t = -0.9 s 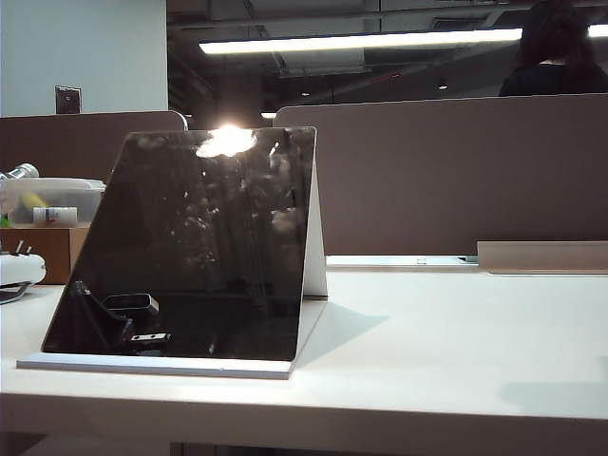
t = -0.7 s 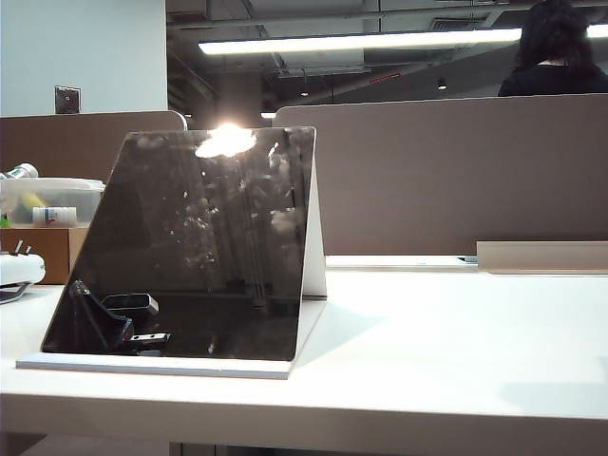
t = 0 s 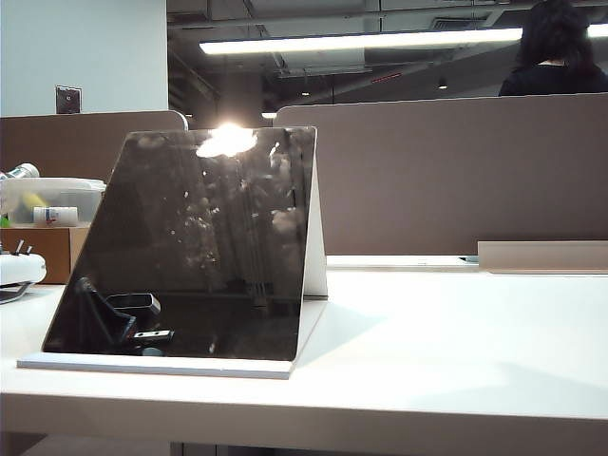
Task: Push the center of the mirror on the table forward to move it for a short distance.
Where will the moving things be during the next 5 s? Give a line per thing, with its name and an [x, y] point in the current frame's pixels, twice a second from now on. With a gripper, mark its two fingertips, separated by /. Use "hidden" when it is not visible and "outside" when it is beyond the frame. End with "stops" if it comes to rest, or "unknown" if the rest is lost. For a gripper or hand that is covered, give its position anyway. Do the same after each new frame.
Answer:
mirror with white stand: [190, 255] [190, 255] [190, 255] [190, 255] [190, 255] [202, 250] [242, 239] [269, 232] [278, 228] stops
robot's left gripper: outside outside [10, 16]/[10, 16] [102, 98]/[102, 98] [187, 178]/[187, 178] [211, 203]/[211, 203] [230, 218]/[230, 218] [276, 233]/[276, 233] [276, 227]/[276, 227] [281, 191]/[281, 191] outside
robot's right gripper: outside [541, 123]/[541, 123] [510, 181]/[510, 181] [510, 185]/[510, 185] [510, 185]/[510, 185] [510, 187]/[510, 187] [510, 187]/[510, 187] [563, 214]/[563, 214] outside outside outside

